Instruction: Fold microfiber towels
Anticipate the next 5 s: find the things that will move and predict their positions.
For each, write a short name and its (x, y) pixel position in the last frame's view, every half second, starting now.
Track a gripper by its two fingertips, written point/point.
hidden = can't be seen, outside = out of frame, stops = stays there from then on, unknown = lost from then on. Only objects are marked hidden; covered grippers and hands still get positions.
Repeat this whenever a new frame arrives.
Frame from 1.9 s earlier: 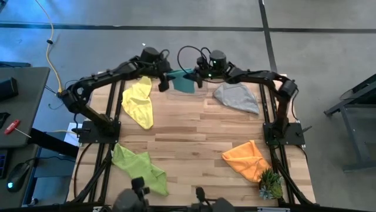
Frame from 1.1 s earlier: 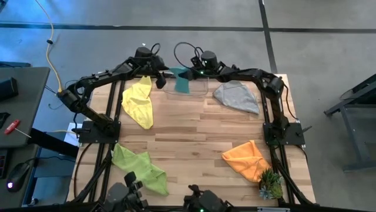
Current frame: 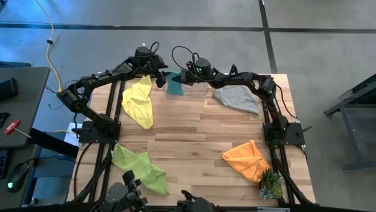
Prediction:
teal microfiber towel: (175, 83) (178, 84) (182, 84) (189, 85) (192, 85) (192, 86) (192, 87) (194, 89) stops
clear plastic container: (186, 87) (186, 87) (188, 86) (194, 86) (196, 86) stops
robot's left gripper: (168, 68)/(170, 73) (168, 68)/(170, 73) (168, 68)/(170, 73) (168, 68)/(170, 74) (168, 69)/(170, 75) (169, 76)/(170, 78) (171, 77)/(171, 77) (168, 76)/(168, 76) (168, 75)/(168, 75) (167, 77)/(167, 77) (170, 83)/(170, 83)
robot's right gripper: (172, 80)/(172, 80) (180, 80)/(180, 80) (184, 78)/(186, 78) (191, 81)/(196, 80) (198, 79)/(203, 74) (197, 84)/(197, 84) (193, 82)/(193, 82) (196, 89)/(196, 89) (190, 88)/(190, 88) (189, 86)/(189, 86) (194, 74)/(194, 74)

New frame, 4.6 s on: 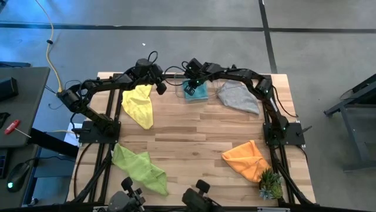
gray microfiber towel: (238, 97) (238, 97) (238, 97) (238, 97) (238, 97) (238, 97) (238, 97) (237, 97) (237, 97) (236, 97) (232, 103)
robot's left gripper: (167, 77)/(167, 77) (172, 83)/(172, 83) (177, 101)/(177, 101) (182, 107)/(182, 107) (177, 96)/(177, 96) (175, 94)/(175, 94) (173, 97)/(173, 97) (175, 103)/(175, 103) (176, 106)/(176, 106) (177, 117)/(177, 117) (178, 122)/(178, 122)
robot's right gripper: (189, 85)/(189, 85) (198, 75)/(198, 75) (229, 93)/(229, 93) (224, 91)/(224, 91) (216, 90)/(216, 90) (216, 89)/(216, 89) (222, 91)/(222, 91) (211, 97)/(211, 97) (219, 97)/(220, 96) (221, 100)/(225, 97) (219, 105)/(219, 105)

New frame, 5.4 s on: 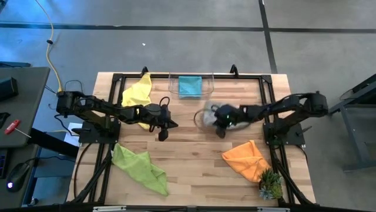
gray microfiber towel: (226, 116) (206, 133) (201, 138) (200, 137) (198, 134) (196, 130) (195, 130) (194, 133) (194, 137) stops
robot's left gripper: (178, 126)/(178, 126) (178, 129)/(178, 130) (177, 128)/(177, 132) (182, 129)/(182, 129) (184, 128)/(184, 128) (180, 123)/(180, 123) (173, 116)/(173, 116) (173, 117)/(173, 117) (170, 123)/(170, 123) (172, 129)/(172, 129) (173, 127)/(173, 127)
robot's right gripper: (213, 125)/(213, 125) (198, 146)/(198, 146) (194, 143)/(194, 136) (200, 123)/(202, 117) (201, 126)/(202, 123) (200, 122)/(200, 122) (204, 144)/(204, 144) (210, 156)/(210, 154) (220, 148)/(221, 141) (215, 123)/(218, 121) (207, 123)/(208, 122)

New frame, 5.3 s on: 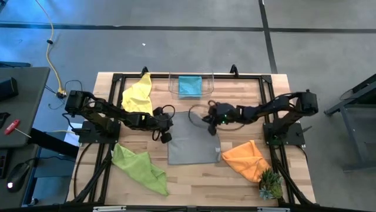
robot's left gripper: (173, 125)/(173, 125) (174, 125)/(174, 125) (174, 126)/(174, 126) (174, 127)/(174, 127) (173, 127)/(173, 127) (172, 123)/(172, 123) (175, 117)/(175, 117) (173, 112)/(173, 112) (171, 117)/(171, 117) (168, 128)/(168, 128) (172, 145)/(172, 145)
robot's right gripper: (202, 120)/(202, 120) (206, 138)/(206, 133) (203, 132)/(204, 124) (200, 133)/(201, 130) (201, 124)/(201, 123) (209, 110)/(209, 110) (209, 111)/(211, 107) (213, 134)/(213, 132) (218, 127)/(218, 127) (217, 115)/(217, 115) (205, 116)/(205, 116)

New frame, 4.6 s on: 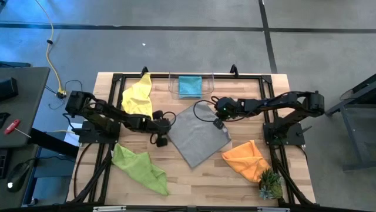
gray microfiber towel: (197, 134) (200, 141) (194, 139) (192, 140) (190, 140) (191, 141) (191, 141) (191, 141) (191, 141) (190, 134) (190, 130)
robot's left gripper: (168, 131)/(168, 131) (171, 148)/(171, 148) (166, 138)/(166, 138) (165, 138)/(165, 138) (161, 153)/(159, 156) (162, 158)/(159, 163) (163, 160)/(162, 160) (163, 161)/(163, 161) (162, 163)/(162, 163) (162, 136)/(162, 136) (167, 113)/(167, 113)
robot's right gripper: (215, 115)/(215, 115) (203, 117)/(203, 117) (187, 116)/(187, 116) (183, 128)/(183, 128) (199, 148)/(199, 148) (206, 166)/(205, 159) (215, 172)/(214, 166) (214, 170)/(213, 165) (213, 167)/(213, 167) (212, 146)/(212, 146) (215, 122)/(215, 122)

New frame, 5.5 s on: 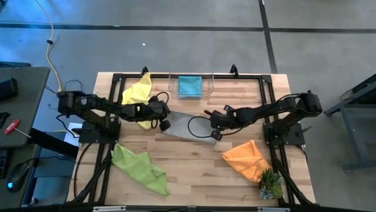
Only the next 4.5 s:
gray microfiber towel: (190, 128) (190, 128) (191, 128) (193, 128) (195, 130) (195, 130) (195, 130) (195, 133) (194, 137) (196, 141)
robot's left gripper: (170, 112)/(170, 112) (171, 114)/(172, 118) (170, 128)/(170, 128) (168, 137)/(168, 137) (172, 145)/(172, 145) (175, 122)/(175, 122) (171, 124)/(171, 124) (169, 138)/(169, 138) (172, 152)/(172, 152) (182, 164)/(182, 164)
robot's right gripper: (215, 123)/(215, 123) (215, 124)/(218, 119) (212, 137)/(212, 136) (217, 131)/(217, 131) (218, 121)/(218, 121) (204, 138)/(204, 138) (206, 140)/(206, 139) (212, 134)/(212, 134) (224, 129)/(224, 129) (218, 144)/(218, 143)

